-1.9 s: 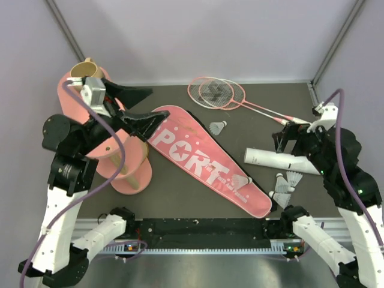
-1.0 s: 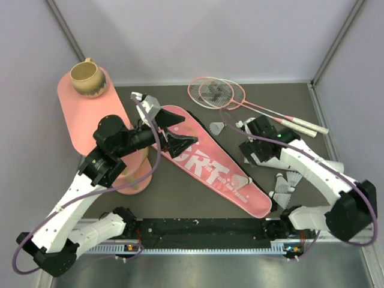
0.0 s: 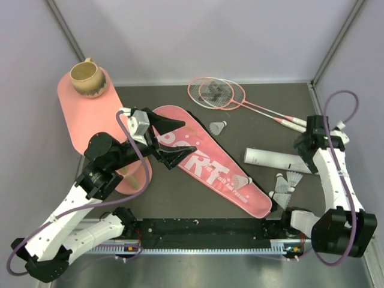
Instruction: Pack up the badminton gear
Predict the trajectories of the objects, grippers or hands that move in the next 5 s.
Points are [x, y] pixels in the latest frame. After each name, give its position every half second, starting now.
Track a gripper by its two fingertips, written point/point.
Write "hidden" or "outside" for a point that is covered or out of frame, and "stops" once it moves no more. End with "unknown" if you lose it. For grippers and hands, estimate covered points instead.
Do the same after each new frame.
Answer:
white shuttlecock tube: [294, 162] [294, 162] [294, 162] [294, 167] [295, 161] [301, 146] [287, 125] [241, 134] [211, 163] [209, 166] [208, 163]
clear round tube lid: hidden hidden hidden hidden hidden hidden hidden [271, 88] [228, 117] [227, 126] [229, 126]
robot's left gripper: [186, 123]/[196, 146] [191, 125]/[201, 147] [195, 128]/[203, 149] [195, 128]/[203, 149] [195, 128]/[203, 150] [197, 128]/[206, 149] [201, 129]/[210, 148] [205, 128]/[214, 142] [199, 141]/[208, 154] [217, 138]/[224, 147] [220, 137]/[225, 146]
robot's right gripper: [298, 149]/[312, 168] [314, 159]/[318, 180] [311, 156]/[317, 176] [307, 160]/[312, 178] [309, 158]/[312, 172] [319, 138]/[323, 152] [303, 105]/[314, 114] [232, 119]/[242, 117] [204, 157]/[211, 150] [205, 160]/[210, 149] [204, 158]/[210, 146]

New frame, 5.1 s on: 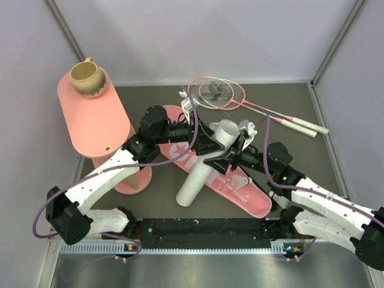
white shuttlecock tube: [208, 162] [203, 164] [206, 163] [204, 163] [207, 165] [205, 163] [206, 164] [199, 162] [189, 160] [186, 162] [184, 164]
clear round tube lid: [229, 127] [219, 130] [217, 122] [219, 121] [218, 123] [223, 126] [221, 127] [217, 128] [210, 139] [210, 144] [213, 143]
robot's left gripper: [220, 137]/[225, 147] [210, 140]/[215, 153] [210, 135]/[217, 145] [210, 133]/[216, 142] [210, 136]/[218, 146] [215, 135]/[222, 144] [215, 139]/[222, 149] [211, 138]/[218, 149] [200, 142]/[205, 159] [201, 144]/[206, 160] [202, 145]/[207, 161]
robot's right gripper: [204, 158]/[210, 147] [212, 165]/[223, 151] [204, 164]/[210, 154] [200, 162]/[206, 152] [200, 162]/[205, 152] [199, 160]/[204, 152] [198, 163]/[205, 153] [199, 161]/[212, 150] [229, 154]/[244, 144] [205, 148]/[210, 142] [207, 150]/[208, 149]

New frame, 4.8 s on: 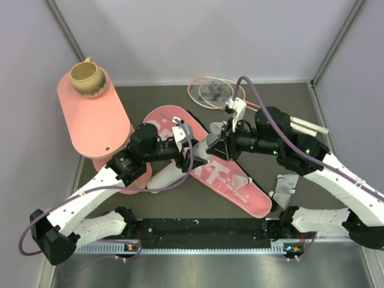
clear round tube lid: [212, 142] [213, 143] [216, 143] [232, 142] [256, 148] [277, 154] hidden [276, 157] hidden [276, 157] [276, 157]
white shuttlecock: [241, 181] [241, 181] [241, 181] [241, 181] [241, 181] [241, 181] [241, 181] [240, 181] [243, 166] [242, 144] [229, 147]
robot's left gripper: [202, 145]/[207, 161] [201, 146]/[207, 161] [204, 147]/[209, 163] [202, 145]/[208, 160] [198, 145]/[204, 161] [198, 145]/[204, 161] [195, 143]/[202, 158] [194, 142]/[201, 158] [195, 142]/[202, 158] [202, 148]/[206, 165] [204, 151]/[207, 168]
robot's right gripper: [206, 150]/[208, 148] [207, 148]/[208, 147] [212, 147]/[212, 147] [232, 135]/[232, 135] [267, 145]/[267, 145] [272, 148]/[273, 148] [245, 160]/[260, 160] [235, 179]/[248, 178] [249, 170]/[249, 170] [247, 129]/[247, 129] [228, 145]/[228, 145]

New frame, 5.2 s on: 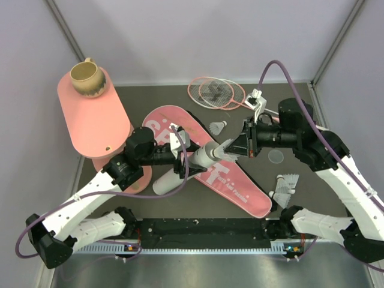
white shuttlecock: [223, 152] [210, 154] [210, 153] [207, 147] [202, 145] [201, 145] [202, 145] [203, 145] [207, 150] [209, 154] hidden
white shuttlecock: [217, 127] [217, 127] [217, 127] [217, 127] [217, 127] [217, 127] [218, 127] [236, 123] [234, 141] [225, 152] [213, 153]
robot's left gripper: [204, 151]/[207, 169] [204, 152]/[207, 170] [203, 152]/[207, 169] [198, 147]/[204, 164] [193, 145]/[200, 162] [193, 144]/[200, 161] [194, 144]/[201, 161] [194, 145]/[201, 162] [199, 148]/[204, 165] [201, 153]/[205, 170] [202, 153]/[205, 171]
robot's right gripper: [224, 149]/[224, 149] [216, 153]/[222, 150] [217, 148]/[231, 140] [241, 126]/[260, 126] [223, 131]/[238, 129] [212, 125]/[223, 122] [224, 125]/[224, 125] [240, 123]/[240, 123] [241, 147]/[241, 147] [226, 156]/[226, 156] [217, 153]/[222, 149]

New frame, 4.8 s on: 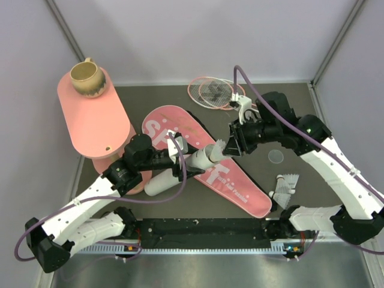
white shuttlecock tube: [182, 170] [182, 171] [184, 170] [184, 169] [187, 170] [188, 170] [188, 170] [188, 169] [192, 166] [189, 165] [187, 167]
white shuttlecock: [216, 152] [208, 155] [209, 154] [206, 153] [204, 153] [202, 152] [202, 152] [206, 151] [212, 144] hidden hidden
white shuttlecock: [291, 182] [291, 182] [291, 182] [291, 182] [291, 182] [291, 182] [291, 177] [286, 133] [244, 134] [221, 142] [209, 149]
white shuttlecock: [281, 185] [281, 185] [281, 185] [281, 185] [281, 185] [281, 185] [275, 184] [265, 182] [270, 184] stops
robot's left gripper: [201, 153]/[205, 170] [202, 153]/[205, 171] [200, 152]/[204, 169] [198, 151]/[203, 169] [198, 152]/[202, 170] [197, 151]/[201, 170] [197, 152]/[201, 170] [199, 150]/[204, 168] [204, 145]/[209, 162] [203, 146]/[208, 164] [201, 149]/[205, 167]
robot's right gripper: [223, 152]/[227, 149] [205, 157]/[212, 153] [248, 141]/[268, 137] [286, 161]/[302, 177] [292, 170]/[305, 186] [291, 174]/[301, 186] [297, 181]/[297, 181] [291, 133]/[291, 133] [240, 126]/[240, 126] [219, 137]/[219, 137] [212, 144]/[217, 140]

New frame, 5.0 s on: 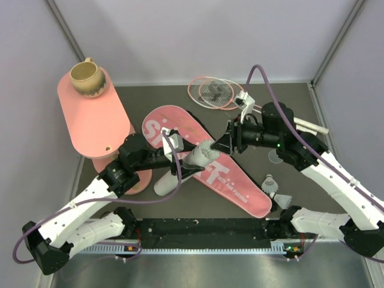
white shuttlecock: [208, 150] [208, 153] [208, 149] [208, 145] [209, 137] [202, 139] [200, 141] [204, 141] [207, 144] hidden hidden
white shuttlecock: [270, 184] [270, 184] [270, 184] [270, 185] [271, 184] [272, 183] [274, 181] [266, 159] [241, 135] [220, 140] [211, 146]
robot's left gripper: [201, 149]/[205, 167] [200, 151]/[204, 169] [199, 148]/[204, 165] [200, 146]/[206, 162] [203, 138]/[210, 153] [195, 141]/[202, 158] [194, 142]/[201, 159] [196, 143]/[203, 159] [199, 145]/[205, 161] [201, 148]/[206, 163] [201, 148]/[207, 164]
robot's right gripper: [211, 146]/[216, 142] [199, 152]/[211, 144] [248, 135]/[266, 133] [259, 173]/[275, 182] [260, 180]/[272, 193] [266, 173]/[275, 184] [274, 175]/[275, 176] [263, 153]/[263, 153] [237, 133]/[237, 133] [215, 142]/[215, 142] [219, 144]/[228, 135]

